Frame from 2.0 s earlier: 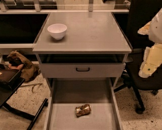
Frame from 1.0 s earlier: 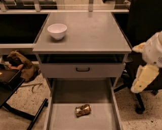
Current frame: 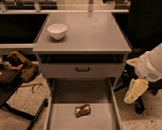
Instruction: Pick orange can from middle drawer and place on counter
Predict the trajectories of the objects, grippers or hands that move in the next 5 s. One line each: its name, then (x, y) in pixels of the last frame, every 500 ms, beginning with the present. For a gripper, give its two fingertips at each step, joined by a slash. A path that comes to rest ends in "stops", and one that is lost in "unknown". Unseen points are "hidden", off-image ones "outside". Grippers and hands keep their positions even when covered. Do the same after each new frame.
robot gripper with yellow fingers: (127, 101)/(127, 62) (110, 109)/(111, 73) (96, 117)/(98, 84) (97, 117)/(99, 87) (97, 118)/(99, 90) (95, 119)/(96, 93) (93, 119)/(94, 95) (88, 121)/(87, 97) (83, 123)/(81, 100) (83, 124)/(80, 101) (82, 123)/(80, 102)

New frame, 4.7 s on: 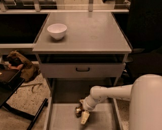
crushed orange can: (83, 110) (83, 111) (83, 111) (83, 111) (83, 111) (80, 105) (77, 99) (75, 93) (74, 85) (71, 69) (70, 61)
robot gripper with yellow fingers: (83, 123)/(80, 101) (82, 122)/(80, 102) (81, 120)/(80, 103) (81, 118)/(81, 105) (80, 116)/(81, 106) (78, 110)/(78, 100) (75, 104)/(74, 94) (72, 98)/(71, 88) (71, 90)/(71, 80) (68, 74)/(67, 63) (67, 67)/(66, 55)

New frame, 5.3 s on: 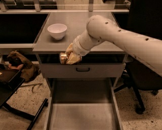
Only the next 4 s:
crushed orange can: (71, 58) (71, 42) (73, 31) (79, 37) (82, 38) (82, 38) (82, 38) (82, 37) (84, 37)
robot gripper with yellow fingers: (68, 63)/(67, 52) (68, 47)/(66, 35) (72, 38)/(68, 25) (76, 43)/(75, 32) (79, 44)/(79, 33) (79, 43)/(79, 32) (79, 43)/(79, 32) (79, 44)/(80, 30) (79, 47)/(82, 26)

